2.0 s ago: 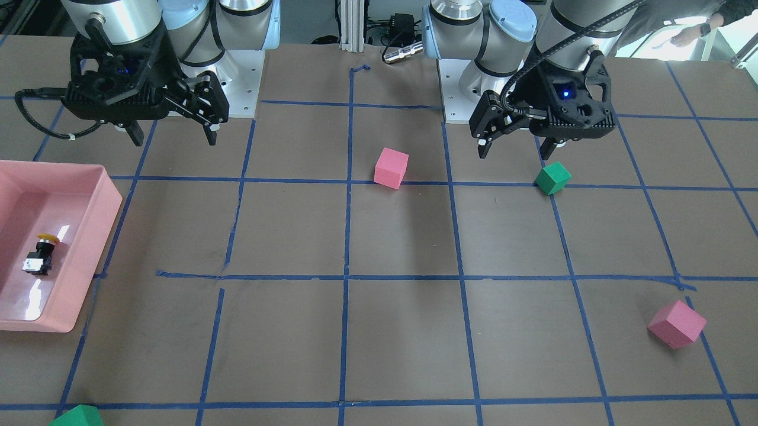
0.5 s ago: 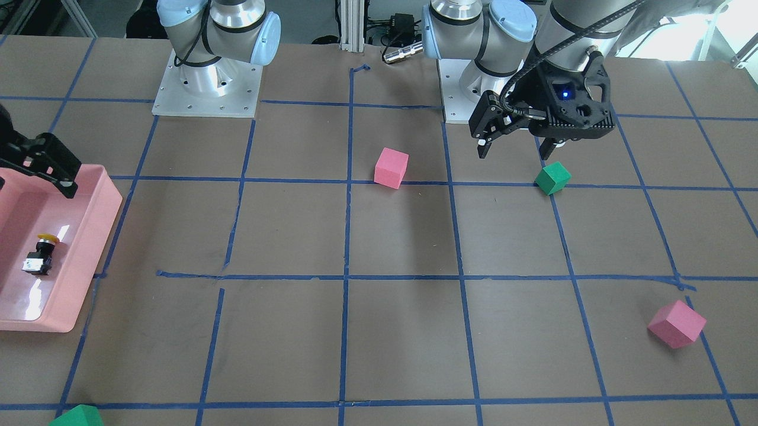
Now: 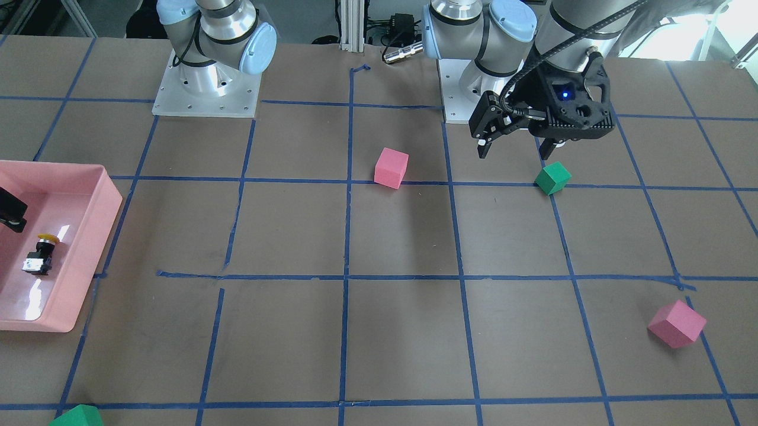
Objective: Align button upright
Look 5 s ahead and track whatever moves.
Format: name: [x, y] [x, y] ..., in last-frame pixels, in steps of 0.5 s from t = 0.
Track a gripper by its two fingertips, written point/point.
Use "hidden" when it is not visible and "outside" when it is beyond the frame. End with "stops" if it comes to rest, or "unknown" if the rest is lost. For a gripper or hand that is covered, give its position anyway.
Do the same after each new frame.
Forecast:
yellow-capped push button: [40, 254] [40, 254] [40, 254] [40, 254] [40, 254] [40, 254] [40, 254] [34, 252] [22, 247] [9, 243] hidden
robot's left gripper: [539, 155]/[483, 155] [539, 156]/[482, 155] [539, 156]/[482, 155] [537, 158]/[481, 158] [539, 162]/[483, 162] [546, 168]/[488, 165] [553, 171]/[495, 169] [559, 174]/[501, 174] stops
robot's right gripper: [20, 227]/outside [24, 247]/outside [36, 264]/outside [49, 266]/[2, 263] [57, 262]/[12, 260] [57, 261]/[13, 259] [62, 258]/[18, 256] [60, 259]/[20, 256] [46, 258]/[27, 258] [14, 248]/outside [20, 250]/outside

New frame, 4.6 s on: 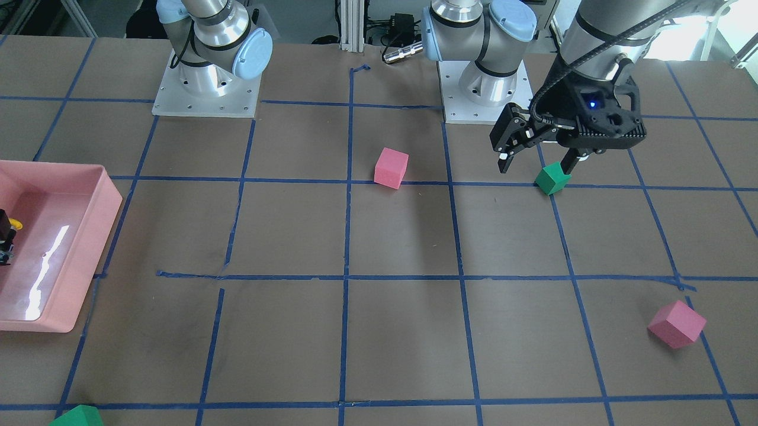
yellow-capped push button: [6, 241] hidden hidden hidden hidden hidden hidden hidden [356, 273] stops
robot's left gripper: [561, 170]/[504, 169] [561, 170]/[503, 169] [560, 171]/[503, 170] [559, 171]/[502, 171] [558, 171]/[501, 170] [558, 169]/[501, 168] [558, 163]/[501, 163] [550, 163]/[495, 162] [543, 158]/[489, 160] [537, 166]/[486, 171] [525, 182]/[477, 188]
robot's right gripper: [5, 247]/outside [50, 253]/[22, 257] [221, 261]/[198, 263] [346, 271]/[326, 271] [365, 272]/[347, 272] [364, 273]/[346, 273] [364, 272]/[346, 272] [367, 272]/[344, 272] [365, 272]/[319, 273] [276, 248]/[221, 248] [207, 160]/[146, 158]

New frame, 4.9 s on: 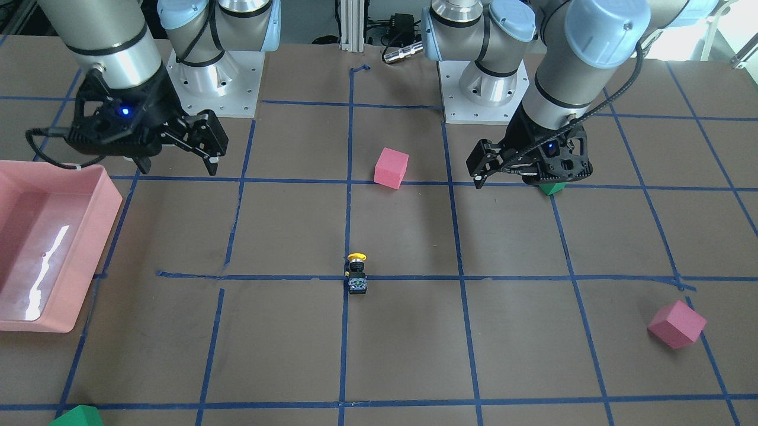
yellow-capped push button: [356, 273] [356, 273] [356, 273] [356, 273] [356, 273] [357, 274] [364, 285] [371, 296] [375, 303] [353, 285] [336, 271]
robot's left gripper: [526, 179]/[478, 184] [506, 188]/[460, 195] [452, 207]/[406, 209] [414, 226]/[369, 226] [390, 249]/[347, 247] [378, 262]/[339, 260] [366, 269]/[348, 267] [377, 288]/[357, 288] [379, 295]/[360, 296] [344, 271]/[331, 280] [324, 248]/[316, 264]
robot's right gripper: [213, 171]/[152, 169] [202, 153]/[140, 151] stops

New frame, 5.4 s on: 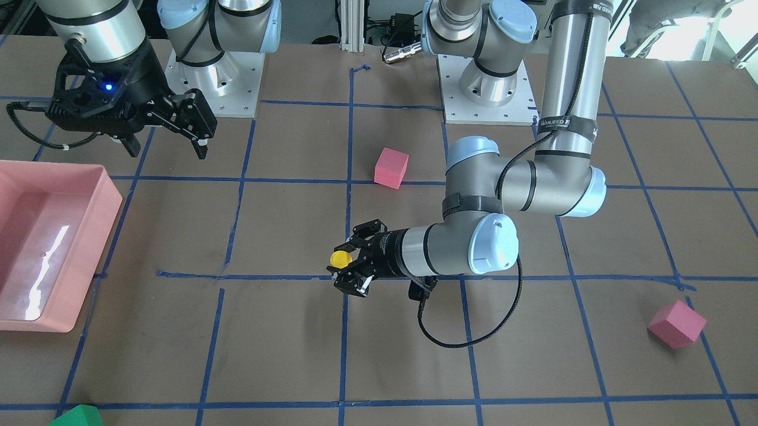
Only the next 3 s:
robot's left gripper: [332, 251]/[326, 269] [335, 255]/[329, 273] [341, 247]/[328, 280] [363, 229]/[345, 273] [429, 173]/[397, 205] [515, 162]/[460, 164] [547, 177]/[488, 169]

